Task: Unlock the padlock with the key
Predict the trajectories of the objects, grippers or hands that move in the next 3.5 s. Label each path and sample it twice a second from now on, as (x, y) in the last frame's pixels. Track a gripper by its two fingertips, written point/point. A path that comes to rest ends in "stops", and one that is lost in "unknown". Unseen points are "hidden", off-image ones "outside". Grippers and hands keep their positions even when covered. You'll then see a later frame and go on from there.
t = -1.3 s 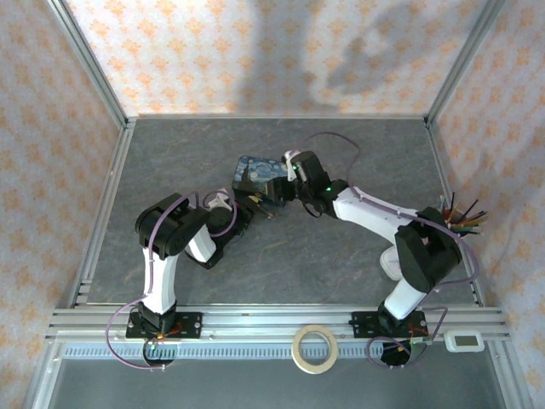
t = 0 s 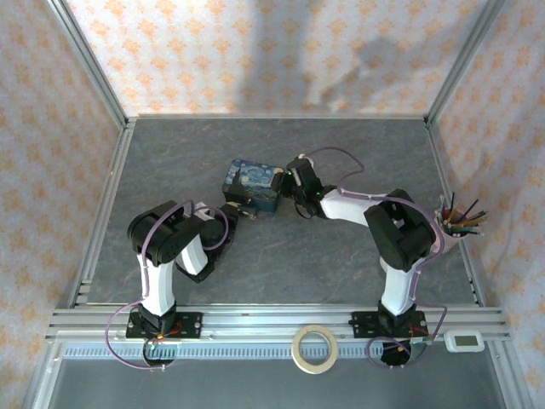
small black padlock: (244, 205) (236, 215) (225, 226) (216, 235) stops
silver keys on ring: (252, 216) (244, 224) (232, 234) (224, 242) stops
robot's left gripper: (234, 204)/(234, 204) (230, 205)/(230, 205) (211, 224)/(211, 224) (200, 229)/(213, 221) (156, 200)/(182, 182) (142, 199)/(170, 184) (143, 202)/(172, 190) (145, 196)/(174, 185)
robot's right gripper: (277, 181)/(290, 185) (279, 169)/(297, 171) (303, 172)/(334, 172) (356, 178)/(386, 183) (362, 179)/(391, 184) (371, 186)/(399, 193) stops

